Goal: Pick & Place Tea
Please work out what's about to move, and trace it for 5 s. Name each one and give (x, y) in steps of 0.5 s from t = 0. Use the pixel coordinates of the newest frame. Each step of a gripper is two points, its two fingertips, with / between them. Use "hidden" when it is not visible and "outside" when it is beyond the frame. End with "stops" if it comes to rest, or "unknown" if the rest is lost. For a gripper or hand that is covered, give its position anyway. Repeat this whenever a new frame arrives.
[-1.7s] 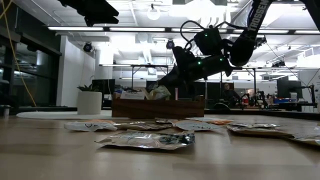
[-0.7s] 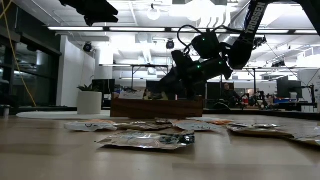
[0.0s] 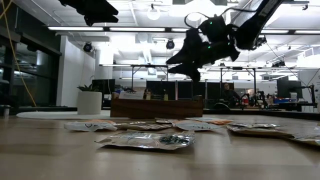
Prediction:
green tea packet: (308, 136) (308, 136) (308, 136) (308, 136) (308, 136) (308, 136) (308, 136) (308, 136) (308, 136) (309, 136) (309, 130)
robot's right gripper: (167, 63)/(168, 70) (208, 51)/(205, 61) (281, 59)/(268, 72) outside/(312, 104) outside/(295, 114) outside/(296, 114) outside/(308, 127) outside/(312, 127) outside/(316, 136) outside (318, 135)/(318, 135)

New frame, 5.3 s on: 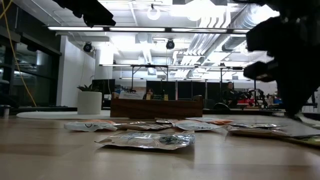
green tea packet: (306, 120) (283, 121) (260, 122) (255, 123) (255, 123) (256, 123) (257, 122) (261, 123) stops
brown foil tea packet: (258, 132) (253, 132) (249, 132) stops
robot's right gripper: (293, 110)/(293, 110) (243, 53)/(243, 53) (241, 69)/(241, 69) (241, 93)/(236, 99) (237, 109)/(230, 117) (237, 110)/(232, 117) (236, 111)/(232, 116) (235, 114)/(235, 114) (240, 113)/(239, 114) (240, 109)/(234, 118) (237, 110)/(232, 117)

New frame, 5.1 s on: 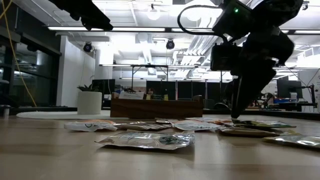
green tea packet: (263, 123) (263, 124) (264, 124) (264, 124) (263, 124) (262, 124) (259, 123) (255, 120) (249, 125) (217, 93) (178, 64)
robot's right gripper: (240, 110)/(235, 117) (256, 125)/(251, 132) (241, 109)/(236, 118) (244, 107)/(238, 117) (236, 106)/(231, 116) (241, 112)/(234, 119) (246, 128)/(238, 133) (240, 141)/(239, 141) (231, 119)/(231, 119) (210, 73)/(210, 73) (176, 51)/(176, 51)

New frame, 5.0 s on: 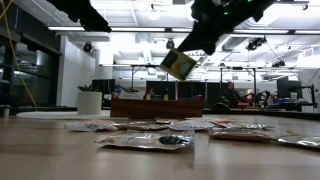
green tea packet: (178, 64) (156, 75) (155, 96) (156, 97) (156, 97) stops
robot's right gripper: (176, 51)/(176, 51) (156, 63)/(156, 63) (155, 83)/(155, 83) (156, 85)/(156, 85) (155, 83)/(157, 86) (158, 67)/(159, 72) (155, 66)/(155, 70) (151, 70)/(149, 74) (151, 83)/(148, 86) (151, 89)/(149, 91) (150, 89)/(149, 90)

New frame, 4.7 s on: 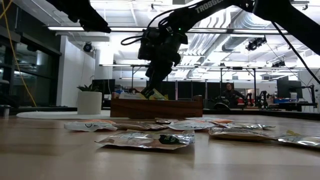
green tea packet: (154, 99) (154, 99) (151, 93) (159, 88) (167, 82) (175, 76) (159, 79) (158, 97) (158, 101) (160, 103) (160, 103)
robot's right gripper: (150, 89)/(148, 91) (150, 89)/(150, 90) (148, 82)/(148, 82) (147, 73)/(147, 73) (151, 67)/(151, 67) (173, 65)/(173, 65) (162, 65)/(162, 65) (160, 83)/(160, 83) (161, 88)/(161, 88) (164, 92)/(164, 92) (162, 88)/(164, 92)

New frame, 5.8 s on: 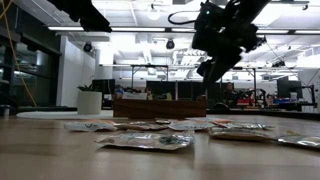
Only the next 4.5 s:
green tea packet: (246, 125) (246, 125) (246, 125) (246, 125) (244, 125) (241, 124) (237, 121) (239, 121) (214, 83) (190, 44)
robot's left gripper: (111, 31)/(109, 25) (111, 31)/(109, 25) (111, 31)/(109, 25) (111, 31)/(109, 25) (111, 31)/(109, 25) (111, 31)/(109, 25) (111, 32)/(108, 26) (111, 31)/(108, 24) (121, 25)/(118, 17) (143, 22)/(142, 12)
robot's right gripper: (211, 82)/(204, 88) (235, 95)/(219, 99) (246, 113)/(227, 115) (254, 123)/(236, 124) (257, 126)/(240, 127) (259, 138)/(250, 137) (252, 135)/(251, 135) (249, 125)/(249, 125) (226, 78)/(226, 78) (193, 47)/(193, 47)

